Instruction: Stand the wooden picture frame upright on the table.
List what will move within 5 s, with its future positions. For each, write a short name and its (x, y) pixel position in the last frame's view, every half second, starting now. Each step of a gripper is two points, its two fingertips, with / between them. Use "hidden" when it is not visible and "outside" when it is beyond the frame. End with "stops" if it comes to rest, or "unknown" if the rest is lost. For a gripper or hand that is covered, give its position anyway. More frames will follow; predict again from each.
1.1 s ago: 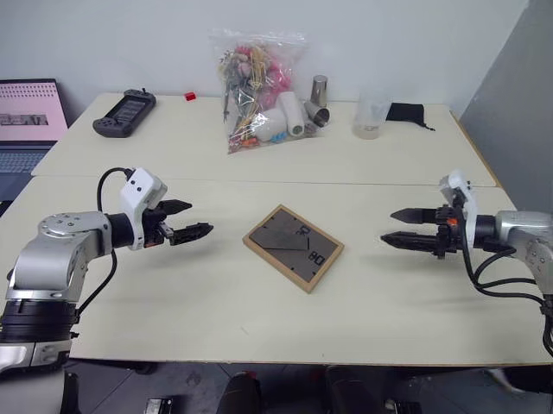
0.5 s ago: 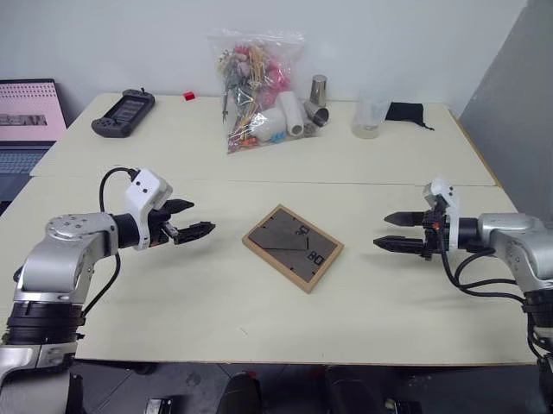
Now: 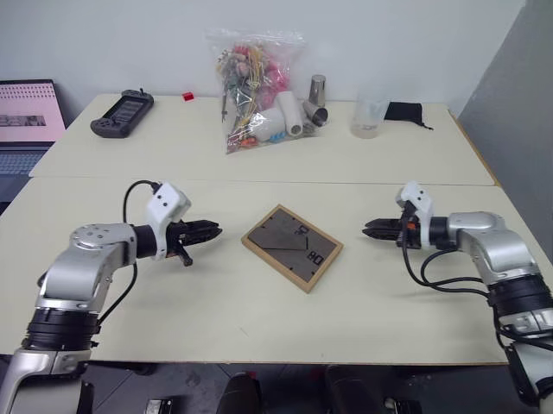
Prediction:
wooden picture frame: (293, 248) (293, 248) (292, 248) (292, 247) (291, 246) (287, 246) (284, 246) (281, 247) (279, 245) (269, 242) (272, 237)
left gripper: (219, 224)/(222, 230) (240, 232)/(241, 235) (256, 235)/(257, 237) (259, 227)/(260, 230) (261, 221)/(261, 224) (258, 226)/(260, 227) (252, 238)/(253, 238) (245, 251)/(247, 249) (259, 254)/(266, 252) (265, 258)/(271, 255) (270, 265)/(276, 262)
right gripper: (365, 225)/(362, 230) (345, 241)/(343, 244) (329, 260)/(328, 262) (326, 262)/(325, 264) (324, 263)/(323, 265) (324, 260)/(323, 262) (329, 252)/(328, 255) (334, 245)/(334, 248) (309, 249)/(308, 252) (299, 251)/(298, 253) (304, 246)/(303, 248)

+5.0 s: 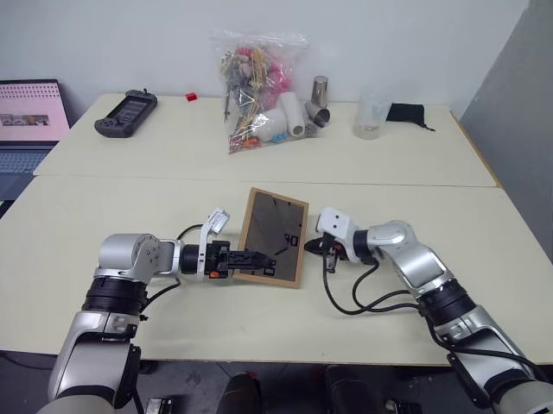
wooden picture frame: (272, 237) (275, 219) (281, 204) (280, 200) (278, 201) (276, 210) (281, 224) (284, 232) (290, 225) (302, 199) (302, 176)
left gripper: (270, 265)/(276, 262) (274, 246)/(280, 245) (280, 230)/(287, 231) (279, 227)/(285, 229) (278, 228)/(284, 230) (275, 237)/(281, 237) (277, 250)/(284, 247) (280, 257)/(287, 252) (268, 246)/(276, 240) (238, 220)/(249, 219) (228, 200)/(252, 223)
right gripper: (304, 246)/(303, 248) (306, 213)/(299, 227) (292, 184)/(277, 211) (291, 185)/(277, 215) (309, 197)/(299, 228) (336, 217)/(328, 235) (313, 225)/(313, 191) (305, 228)/(299, 204) (308, 225)/(304, 208) (315, 214)/(311, 201) (312, 197)/(301, 206)

